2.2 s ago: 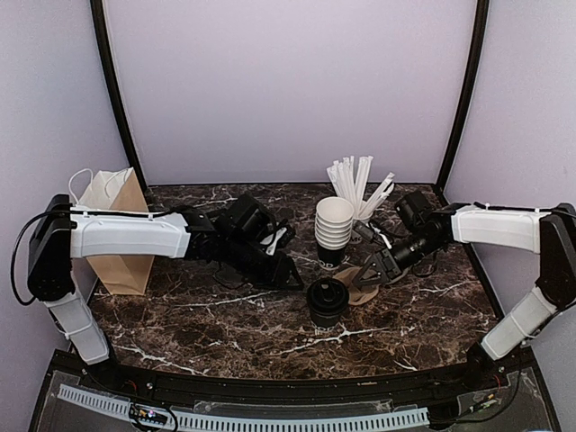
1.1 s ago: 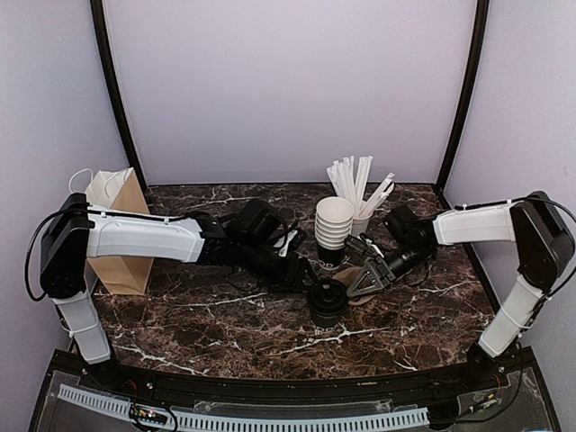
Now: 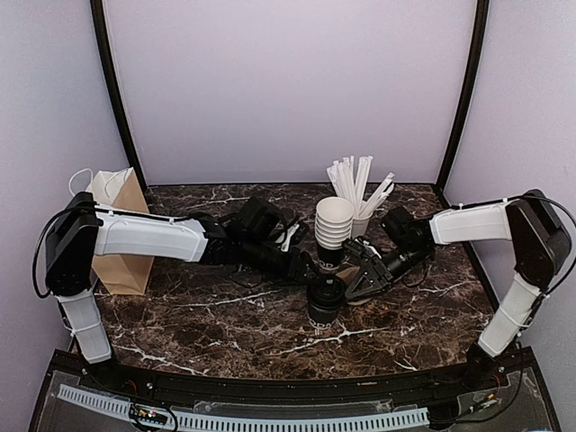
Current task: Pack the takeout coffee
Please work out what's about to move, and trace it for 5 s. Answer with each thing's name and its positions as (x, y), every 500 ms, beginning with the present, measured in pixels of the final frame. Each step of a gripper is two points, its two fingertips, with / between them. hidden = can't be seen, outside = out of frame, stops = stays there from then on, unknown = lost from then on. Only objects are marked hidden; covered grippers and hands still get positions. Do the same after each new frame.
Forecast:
black lidded coffee cup: (326, 301) (314, 301) (313, 301) (314, 302) (312, 302) (312, 302) (313, 302) (314, 302) (312, 301) (309, 301) (305, 302)
robot's left gripper: (307, 283)/(321, 281) (310, 262)/(326, 265) (298, 263)/(316, 266) (295, 286)/(312, 287) (294, 291)/(311, 292) (296, 292)/(312, 291) (296, 277)/(313, 280) (290, 290)/(307, 295) (288, 286)/(306, 291) (283, 275)/(300, 279) (277, 284)/(294, 286)
robot's right gripper: (347, 296)/(350, 299) (348, 290)/(351, 291) (348, 289)/(351, 289) (338, 292)/(341, 293) (334, 296)/(338, 298) (335, 296)/(339, 297) (340, 293)/(344, 291) (330, 281)/(335, 276) (333, 293)/(336, 288) (342, 301)/(343, 296) (336, 304)/(340, 300)

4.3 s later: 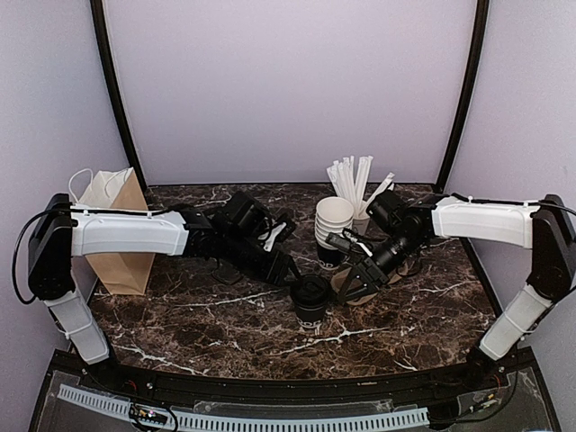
black lidded coffee cup: (311, 301) (307, 302) (304, 302) (302, 301) (301, 301) (302, 301) (302, 300) (302, 300) (301, 299) (299, 298) (296, 297)
robot's left gripper: (283, 278)/(300, 282) (281, 275)/(298, 279) (284, 289)/(301, 292) (278, 293)/(295, 296) (283, 279)/(300, 281) (288, 278)/(305, 279) (288, 279)/(303, 280) (281, 279)/(298, 280) (282, 283)/(299, 285) (284, 285)/(298, 285) (279, 286)/(292, 285)
robot's right gripper: (340, 300)/(342, 295) (340, 300)/(343, 295) (327, 299)/(330, 296) (320, 291)/(324, 288) (338, 304)/(343, 298) (327, 308)/(331, 303) (323, 307)/(327, 303) (320, 304)/(324, 301) (318, 305)/(323, 302) (316, 305)/(322, 303) (315, 301)/(321, 299)

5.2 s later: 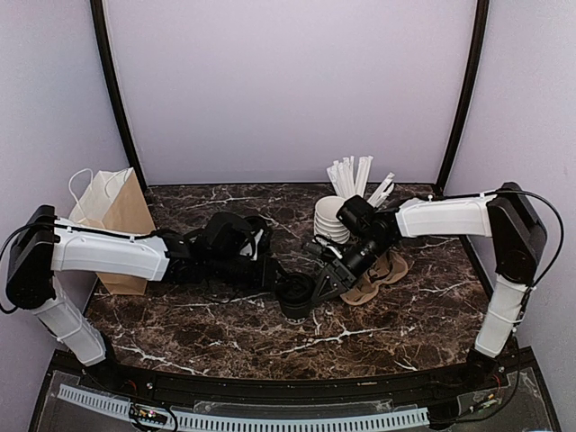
black lidded coffee cup: (294, 297) (292, 296) (291, 295) (290, 295) (289, 295) (289, 295) (284, 293) (276, 287) (265, 270) (265, 265) (268, 263)
robot's left gripper: (279, 286)/(291, 284) (275, 287)/(287, 284) (274, 287)/(287, 284) (273, 287)/(286, 284) (273, 287)/(285, 284) (275, 284)/(288, 283) (285, 260)/(301, 266) (281, 255)/(298, 261) (266, 267)/(286, 271) (234, 290)/(268, 281) (252, 288)/(282, 276)
robot's right gripper: (315, 300)/(321, 297) (312, 296)/(319, 295) (310, 297)/(318, 295) (307, 298)/(317, 297) (307, 302)/(317, 301) (306, 302)/(312, 297) (310, 307)/(311, 301) (310, 307)/(312, 301) (310, 307)/(313, 300) (308, 292)/(311, 283) (316, 294)/(319, 283)

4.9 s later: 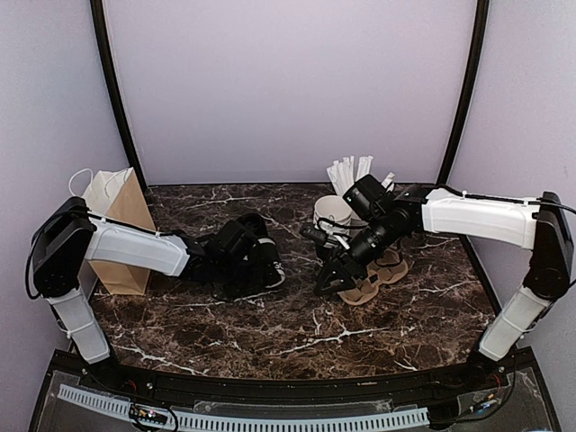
black lidded coffee cup: (268, 263) (268, 262) (270, 270) (268, 283) (263, 279) (269, 264) (270, 259) stops
robot's left gripper: (249, 290)/(280, 278) (261, 285)/(288, 267) (266, 284)/(284, 271) (257, 297)/(279, 304) (245, 290)/(272, 302) (239, 295)/(267, 309) (251, 259)/(288, 268) (249, 275)/(284, 282) (251, 279)/(278, 284) (235, 293)/(259, 297) (252, 261)/(285, 266)
robot's right gripper: (316, 294)/(319, 282) (314, 295)/(317, 284) (314, 295)/(317, 284) (310, 279)/(314, 266) (304, 268)/(310, 253) (287, 266)/(293, 253) (290, 251)/(299, 237) (309, 245)/(319, 230) (309, 246)/(319, 230) (308, 248)/(318, 233) (307, 253)/(317, 238)

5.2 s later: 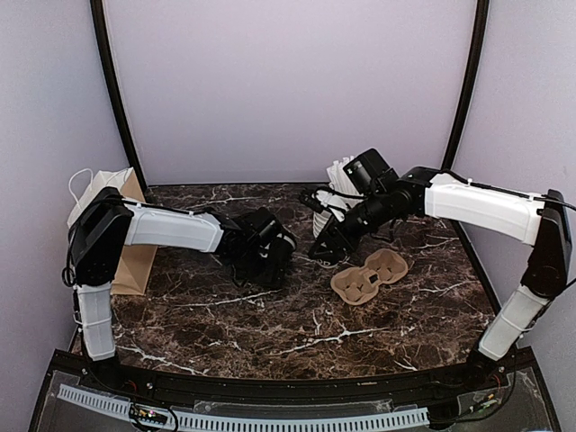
black lidded coffee cup: (277, 257) (278, 255) (279, 253) (276, 261) (272, 269) (278, 279) (290, 291) (295, 294) (297, 295) (303, 295) (307, 293)
robot's left gripper: (251, 276)/(282, 282) (250, 275)/(281, 281) (257, 267)/(284, 275) (259, 267)/(282, 272) (255, 279)/(275, 284) (262, 292)/(280, 306) (275, 300)/(290, 320) (279, 298)/(294, 321) (281, 296)/(296, 319) (272, 291)/(297, 321) (238, 291)/(269, 319)
robot's right gripper: (311, 255)/(320, 240) (312, 255)/(321, 239) (312, 255)/(321, 240) (312, 256)/(321, 240) (313, 257)/(322, 241) (309, 259)/(316, 242) (317, 274)/(319, 255) (318, 284)/(319, 269) (318, 283)/(318, 271) (318, 282)/(320, 269) (333, 292)/(326, 274)

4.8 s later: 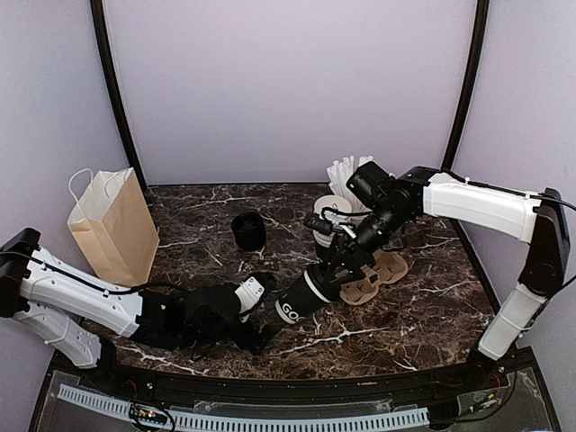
black lidded coffee cup: (307, 294) (308, 292) (307, 290) (320, 289) (326, 310) (334, 311) stops
robot's left gripper: (252, 295)/(281, 325) (226, 284)/(260, 308) (220, 282)/(255, 300) (211, 284)/(246, 296) (216, 282)/(251, 294) (225, 283)/(258, 294) (281, 299)/(303, 301) (296, 311)/(314, 306) (303, 318)/(318, 312) (306, 318)/(319, 312) (307, 323)/(318, 316)
robot's right gripper: (324, 286)/(324, 270) (338, 282)/(323, 263) (337, 281)/(322, 259) (334, 292)/(326, 263) (334, 316)/(324, 281) (334, 313)/(324, 279) (362, 254)/(368, 237) (358, 280)/(363, 275) (355, 289)/(359, 288) (354, 292)/(357, 291) (351, 295)/(354, 294)

